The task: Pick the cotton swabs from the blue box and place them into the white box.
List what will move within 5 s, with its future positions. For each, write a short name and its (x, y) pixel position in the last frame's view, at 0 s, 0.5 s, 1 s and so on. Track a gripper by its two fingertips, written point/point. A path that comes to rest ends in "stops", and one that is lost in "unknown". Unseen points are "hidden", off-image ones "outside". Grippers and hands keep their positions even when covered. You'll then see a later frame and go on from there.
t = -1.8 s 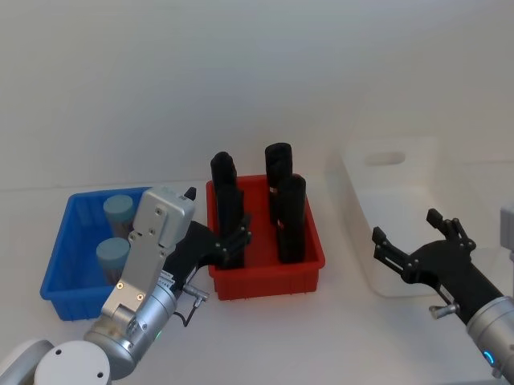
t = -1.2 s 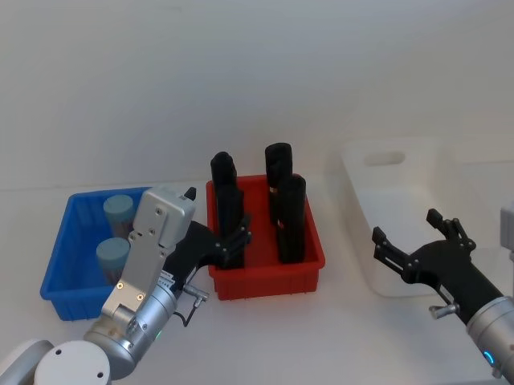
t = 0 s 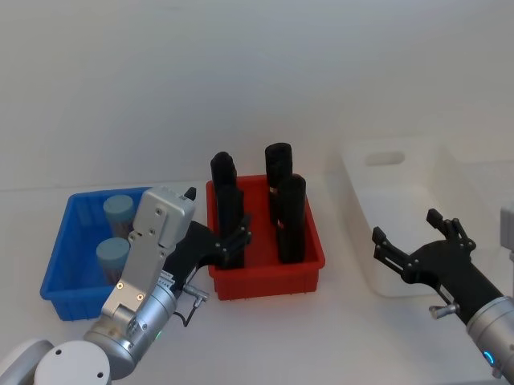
cotton swab jar with blue lid: (116, 262) (116, 262) hidden hidden (116, 262) (116, 262) (116, 262) (116, 262) (113, 260) (126, 239) (140, 219)
robot's left gripper: (192, 195)/(244, 219) (189, 194)/(241, 218) (157, 189)/(208, 211) (123, 200)/(171, 215) (102, 216)/(148, 226) (91, 233)/(137, 240) (88, 244)/(133, 250) (91, 248)/(131, 253) (95, 245)/(125, 249) (95, 220)/(126, 227) (120, 196)/(150, 207)

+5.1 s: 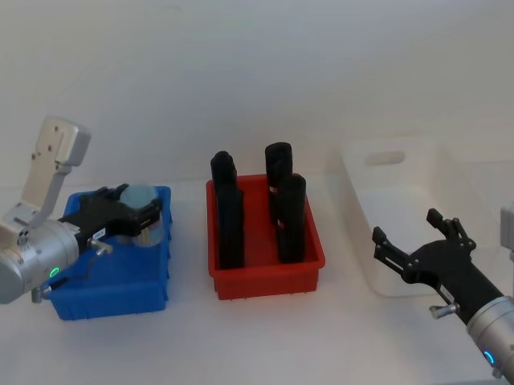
cotton swab jar with blue lid: (142, 215) (184, 201) (196, 202) (187, 202) (184, 201) stops
robot's left gripper: (127, 192)/(157, 204) (172, 176)/(199, 194) (184, 175)/(210, 194) (174, 177)/(200, 194) (170, 177)/(197, 194) stops
robot's right gripper: (376, 233)/(428, 214) (376, 233)/(428, 214) (376, 233)/(428, 214) (355, 236)/(405, 214) (315, 246)/(362, 216) (267, 263)/(311, 228) (232, 282)/(275, 244) (222, 275)/(266, 239) (216, 259)/(263, 225) (206, 252)/(253, 219) (196, 248)/(242, 213)

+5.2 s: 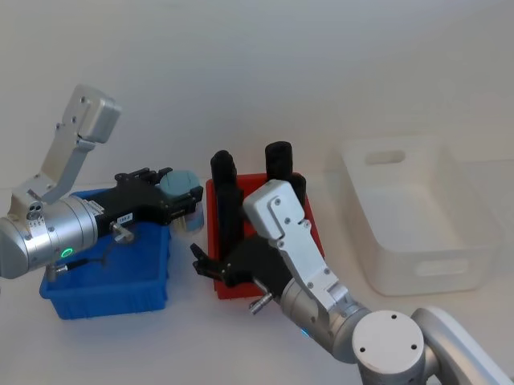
cotton swab jar with blue lid: (182, 202) (182, 202) (182, 202) (182, 202) (182, 202) (182, 202) (182, 202) (191, 201) (207, 201) (222, 202) (237, 204)
robot's left gripper: (169, 177)/(196, 194) (169, 177)/(196, 194) (169, 177)/(196, 194) (169, 177)/(196, 194) (169, 177)/(196, 194) (169, 177)/(196, 194) (169, 177)/(196, 194) (178, 174)/(205, 192) (195, 173)/(220, 192) (212, 174)/(237, 195) (227, 175)/(251, 198)
robot's right gripper: (194, 250)/(238, 212) (190, 259)/(229, 214) (194, 259)/(233, 214) (202, 248)/(245, 208) (220, 244)/(266, 208) (252, 243)/(301, 210) (275, 241)/(326, 211) (282, 243)/(333, 213) (278, 244)/(329, 214) (270, 246)/(321, 216) (261, 248)/(312, 217)

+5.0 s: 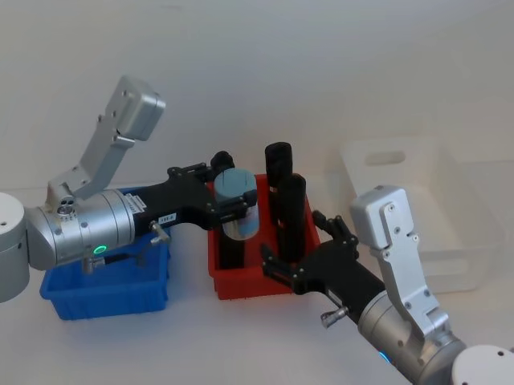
cotton swab jar with blue lid: (237, 204) (243, 205) (243, 205) (244, 205) (243, 205) (241, 205) (240, 207) (264, 209) (314, 209) (366, 200) (411, 190)
robot's left gripper: (227, 175)/(251, 198) (232, 175)/(256, 199) (234, 175)/(258, 199) (234, 175)/(258, 199) (234, 175)/(258, 199) (232, 174)/(260, 201) (227, 170)/(263, 206) stops
robot's right gripper: (261, 248)/(312, 217) (247, 245)/(296, 214) (229, 238)/(278, 209) (219, 234)/(269, 206) (220, 227)/(256, 207) (217, 225)/(248, 208) (218, 226)/(249, 209) (243, 227)/(275, 211) (293, 226)/(326, 213) (351, 219)/(385, 210) (390, 205)/(423, 198)

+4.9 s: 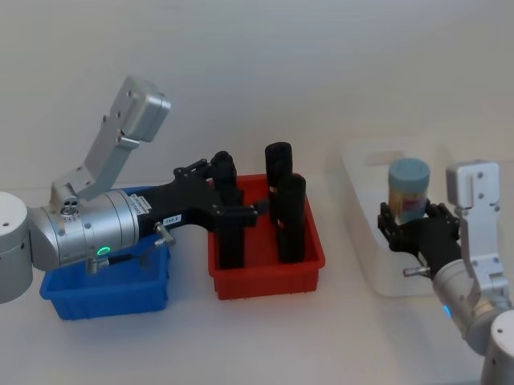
cotton swab jar with blue lid: (408, 192) (423, 185) (413, 259) stops
robot's left gripper: (227, 170)/(263, 206) (227, 170)/(263, 206) (227, 170)/(263, 206) (227, 170)/(263, 206) (225, 173)/(262, 208) (217, 179)/(259, 212) (207, 185)/(254, 215) (196, 193)/(247, 218) stops
robot's right gripper: (387, 206)/(420, 199) (401, 202)/(433, 196) (396, 203)/(445, 194) (402, 186)/(453, 177) (401, 192)/(452, 182) (390, 212)/(441, 198) (377, 231)/(429, 213) (376, 232)/(428, 214) (376, 233)/(428, 214) (375, 232)/(427, 213) (354, 216)/(401, 196)

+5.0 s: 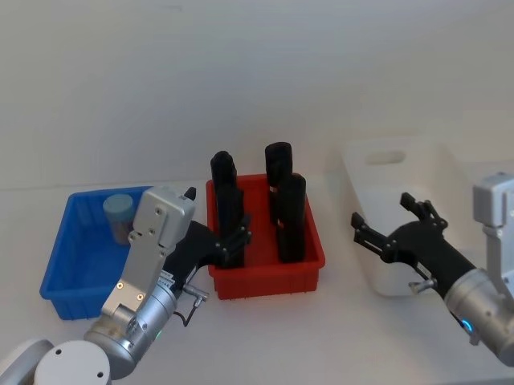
cotton swab jar with blue lid: (413, 259) hidden hidden hidden hidden hidden hidden (413, 259) (413, 259) (421, 263) (422, 263)
black roll of trash bags: (291, 219) (291, 219) (291, 219) (291, 219) (288, 219) (283, 212) (298, 180) (340, 150) (385, 159) (396, 200) (434, 209)
robot's right gripper: (354, 216)/(401, 196) (319, 205)/(361, 183) (294, 203)/(333, 181) (272, 205)/(308, 184) (257, 205)/(283, 188) (259, 191)/(277, 180) (278, 152)/(295, 143) (329, 111)/(349, 104) (378, 107)/(403, 101) (378, 120)/(424, 108) (379, 123)/(427, 111)

